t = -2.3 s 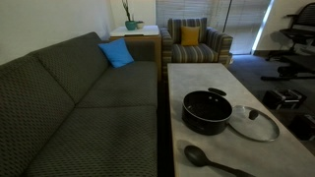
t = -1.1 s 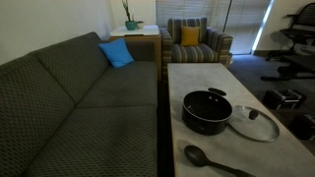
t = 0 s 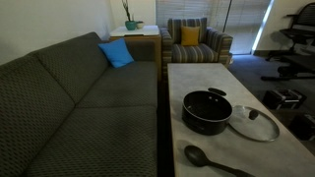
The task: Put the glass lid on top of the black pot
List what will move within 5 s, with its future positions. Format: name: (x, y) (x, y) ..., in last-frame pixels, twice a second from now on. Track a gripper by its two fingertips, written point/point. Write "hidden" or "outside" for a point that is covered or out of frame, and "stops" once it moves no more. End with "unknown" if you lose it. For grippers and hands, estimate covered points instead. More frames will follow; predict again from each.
gripper: outside outside outside outside/(299, 6) outside/(299, 13) (302, 46)/(276, 44) (282, 68)/(260, 66) (280, 70)/(257, 67) (280, 90)/(258, 87) (279, 100)/(257, 96) (268, 98)/(247, 96)

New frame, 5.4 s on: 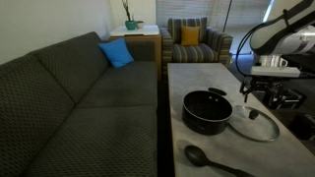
gripper: (270, 106)/(247, 103) (279, 109)/(255, 106) (278, 111)/(254, 107) (268, 112)/(246, 106) (274, 117)/(251, 111) (273, 117)/(250, 111) (264, 110)/(244, 103) (264, 114)/(244, 105) (268, 119)/(246, 111) (266, 118)/(245, 110) (258, 118)/(237, 109)

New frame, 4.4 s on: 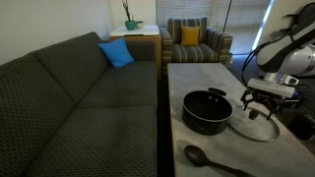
glass lid: (253, 123) (253, 123) (253, 123) (253, 123) (253, 123) (253, 123) (253, 123) (254, 123) (256, 121) (260, 116) (266, 107)
gripper: (268, 119)/(246, 111) (258, 116)/(237, 108) (271, 121)/(249, 113) (272, 115)/(250, 108) (268, 118)/(247, 110) (264, 119)/(243, 111) (258, 118)/(248, 114) (258, 118)/(249, 115) (260, 116)/(251, 114) (262, 111)/(253, 108) (270, 100)/(260, 98)

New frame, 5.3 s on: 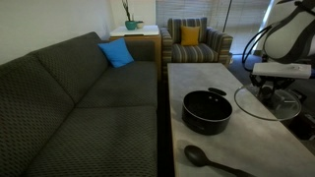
glass lid: (267, 102) (260, 94) (242, 92) (227, 87) (221, 88) (217, 100) (212, 102) (209, 103) stops
gripper: (271, 94)/(260, 93) (263, 85)/(253, 84) (244, 83)/(234, 84) (228, 76)/(219, 77) (225, 79)/(217, 79) (220, 92)/(212, 93) (215, 94)/(207, 95) (211, 95)/(204, 96) stops

